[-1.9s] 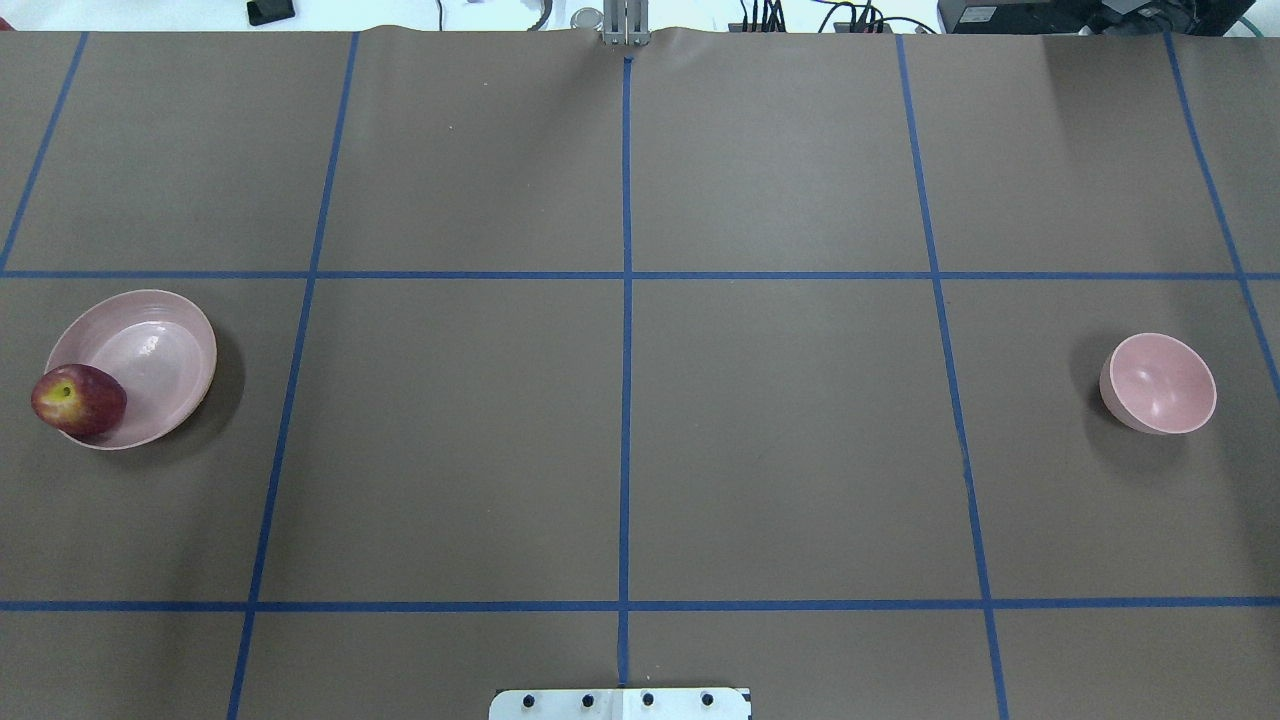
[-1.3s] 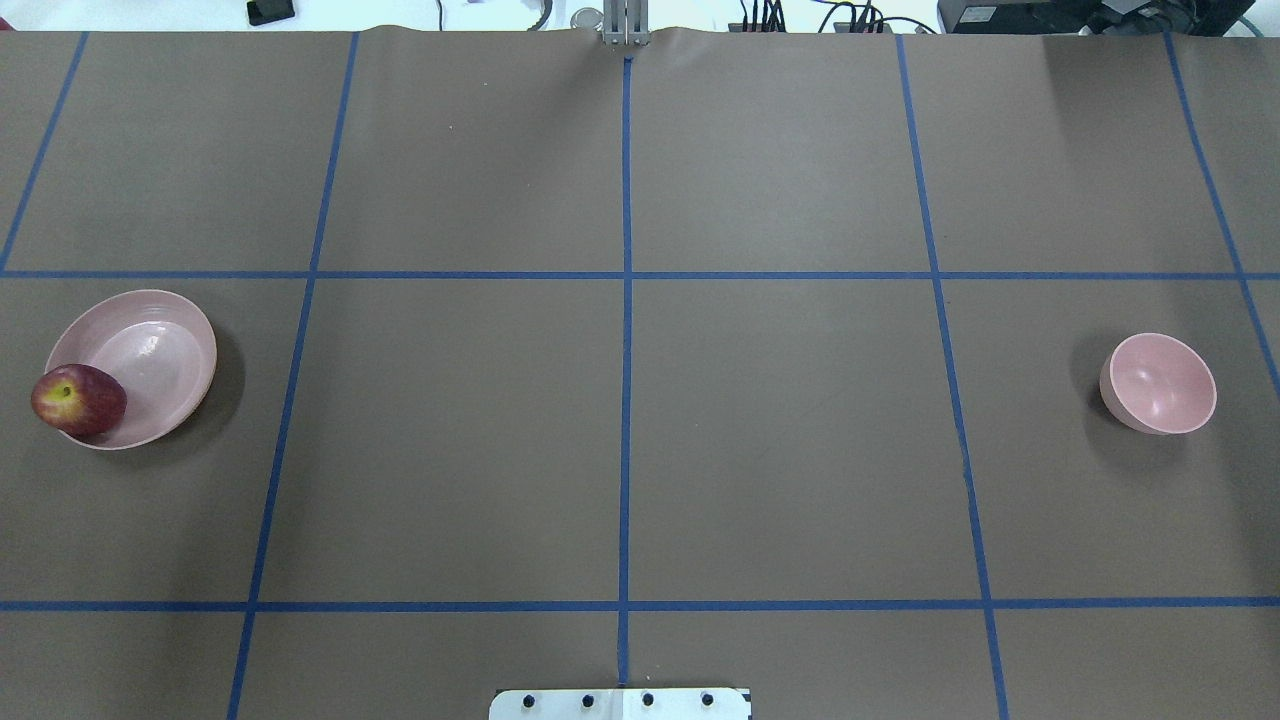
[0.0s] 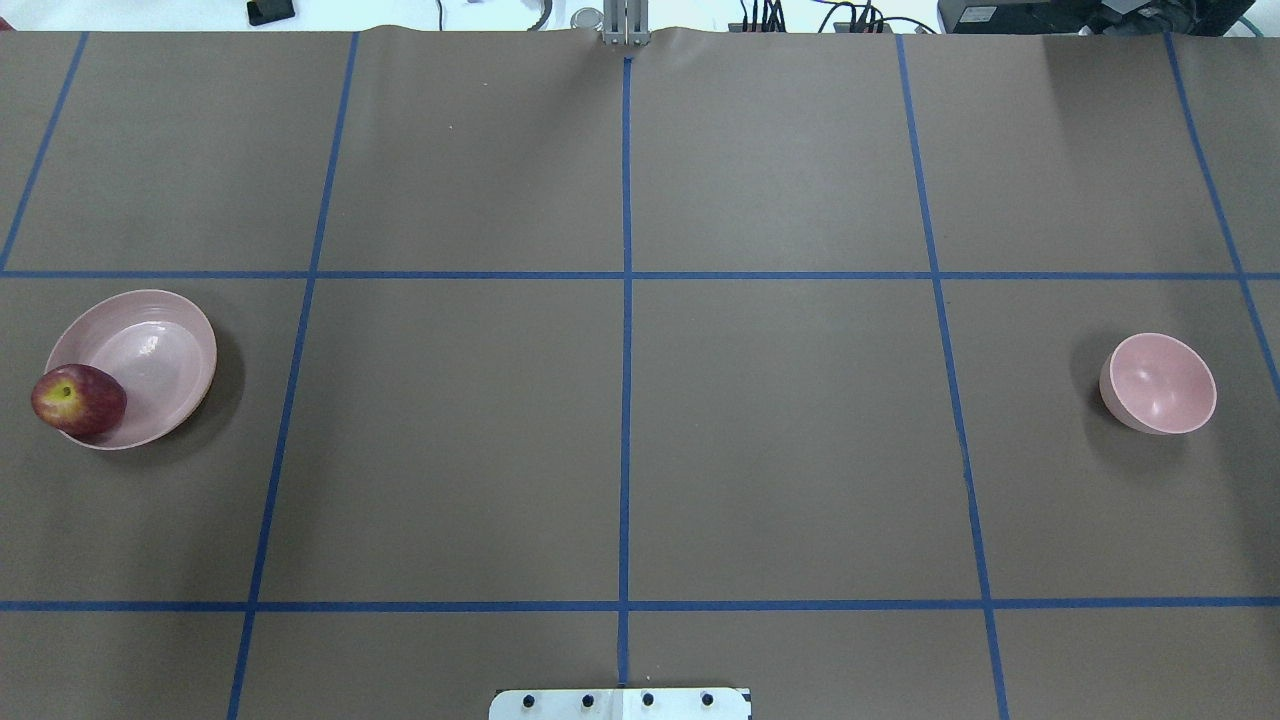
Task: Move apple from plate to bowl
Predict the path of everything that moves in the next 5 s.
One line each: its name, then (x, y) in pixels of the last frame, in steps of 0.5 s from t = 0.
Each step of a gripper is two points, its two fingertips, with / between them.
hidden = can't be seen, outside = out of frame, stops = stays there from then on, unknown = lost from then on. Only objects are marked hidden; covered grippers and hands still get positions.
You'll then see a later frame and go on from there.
small pink bowl: (1158, 384) (1158, 384) (1158, 384) (1158, 384) (1156, 384) (1149, 384) (1117, 332) (993, 242) (816, 248) (694, 308) (639, 352)
robot's right gripper: outside outside (1262, 310)/outside (1188, 336)/(1255, 331) (1170, 368)/(1225, 362) (1172, 374)/(1193, 371) (1165, 340)/(1168, 340) (1039, 242)/(1042, 242) (860, 247)/(863, 248) (722, 324)/(725, 325) (684, 361)/(687, 361)

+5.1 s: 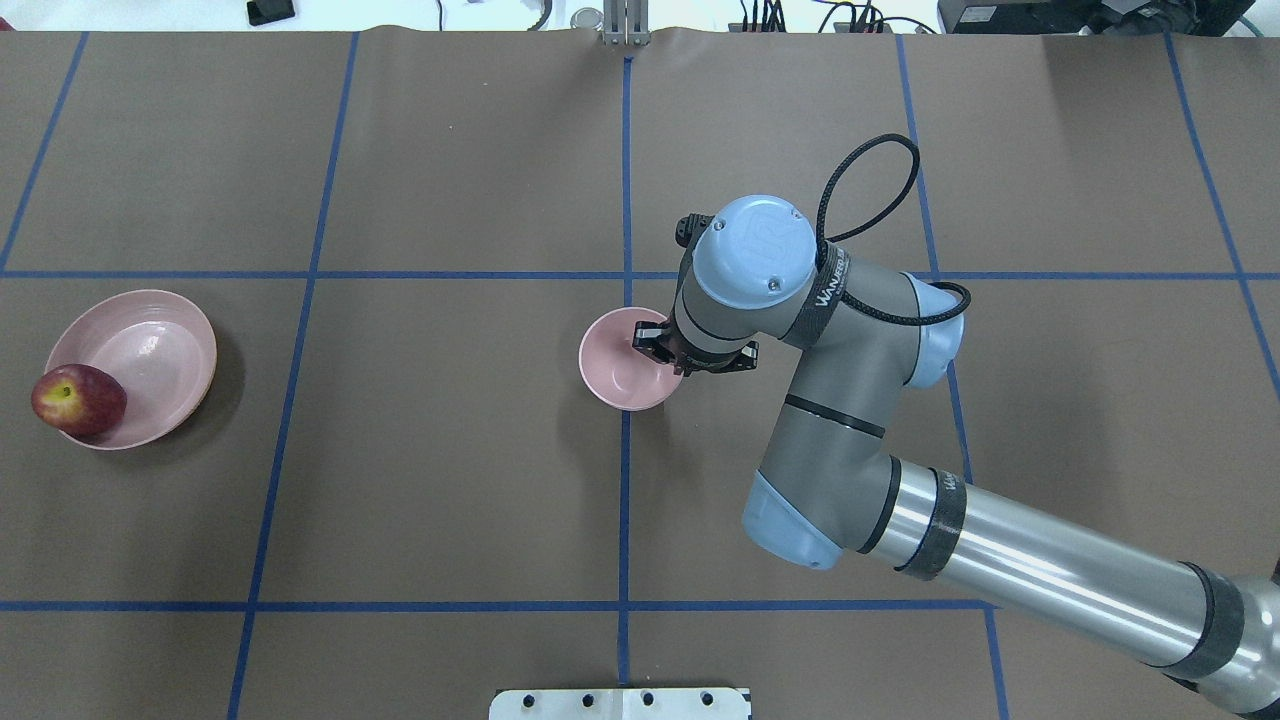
robot's left gripper: outside outside outside outside outside outside outside outside/(49, 375) (0, 383)/(76, 396) (12, 379)/(87, 392) (27, 382)/(101, 395)
robot's right gripper: (680, 366)/(683, 366) (670, 381)/(674, 382) (646, 361)/(696, 369) (742, 242)/(825, 255) (1020, 189)/(1102, 190) outside outside outside outside stops

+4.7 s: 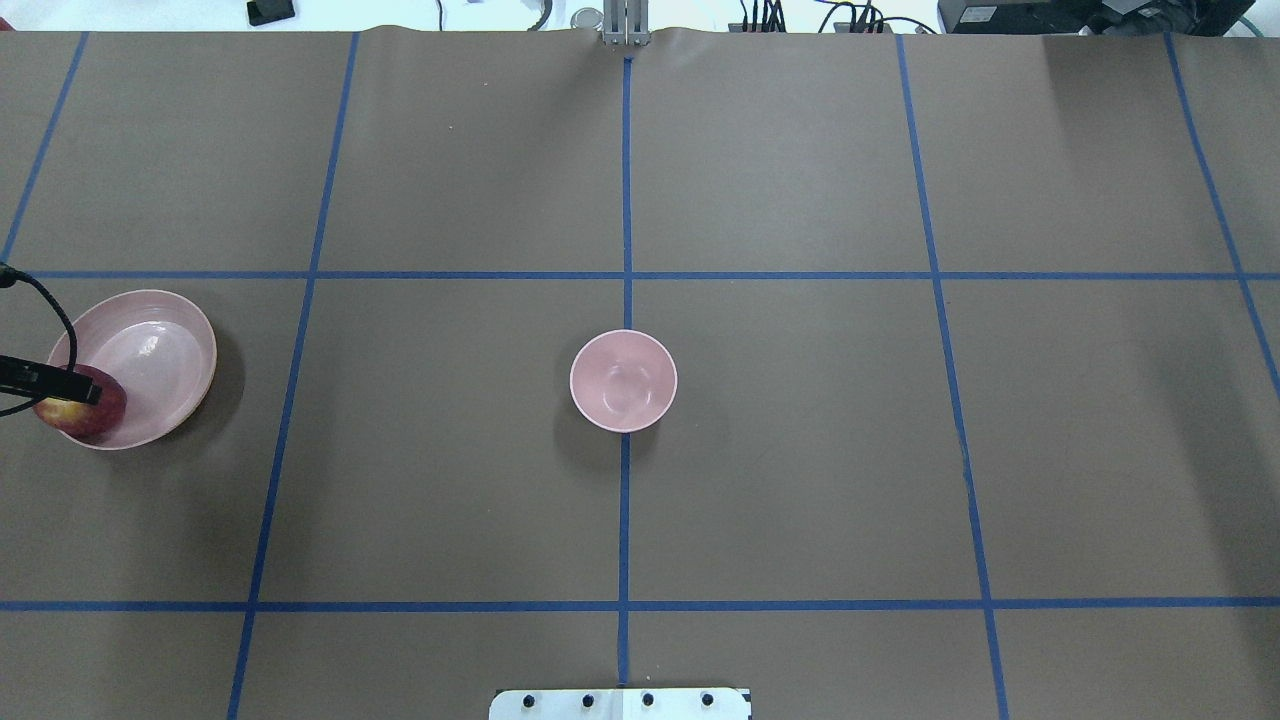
red apple: (78, 400) (78, 400) (78, 400) (78, 400) (82, 399) (119, 379) (201, 333) (382, 348) (550, 348) (605, 360) (618, 379)
robot's left gripper: (19, 380)/(93, 393) (31, 384)/(104, 398) (38, 385)/(110, 399) (47, 380)/(119, 394) (54, 382)/(116, 394) (69, 372)/(128, 385) (158, 311)/(226, 321) (349, 333)/(422, 336) (535, 337)/(603, 331) (583, 354)/(647, 348) (589, 373)/(652, 368)

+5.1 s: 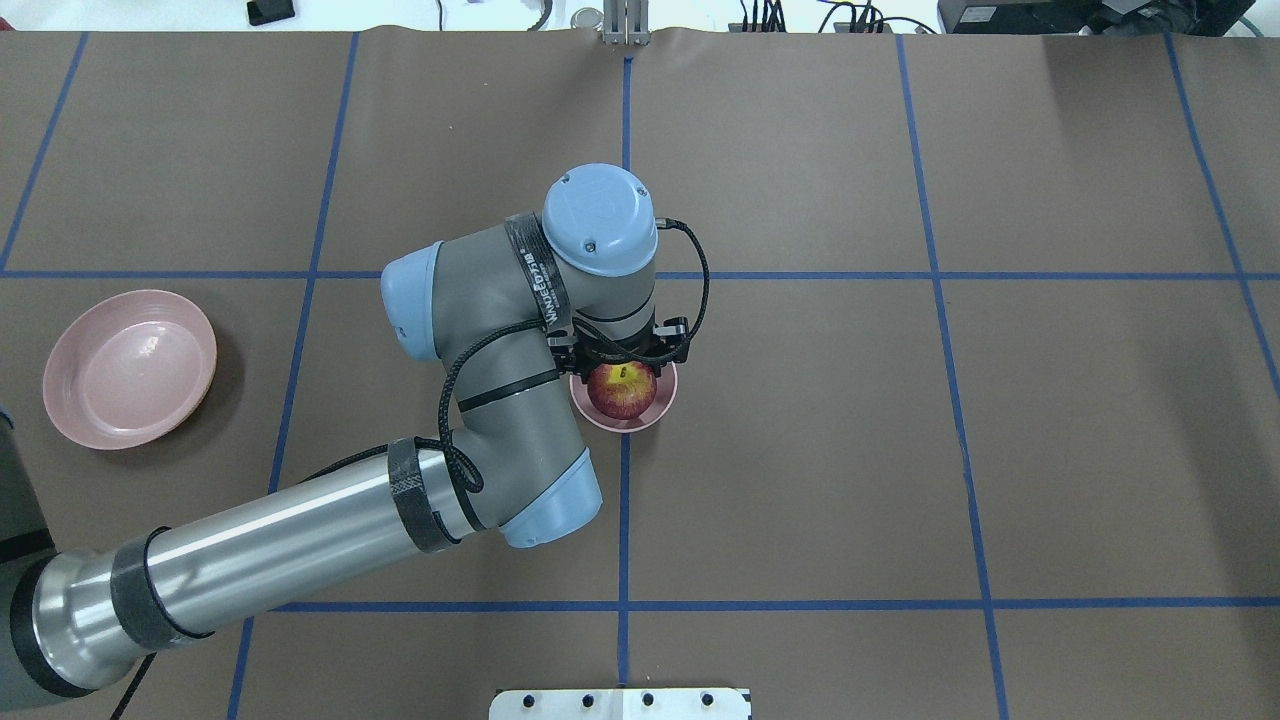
robot's left gripper: (589, 373)/(652, 368) (590, 370)/(652, 365) (588, 368)/(657, 363) (584, 362)/(661, 356) (459, 343)/(538, 345) (217, 255)/(300, 270) outside outside outside outside outside

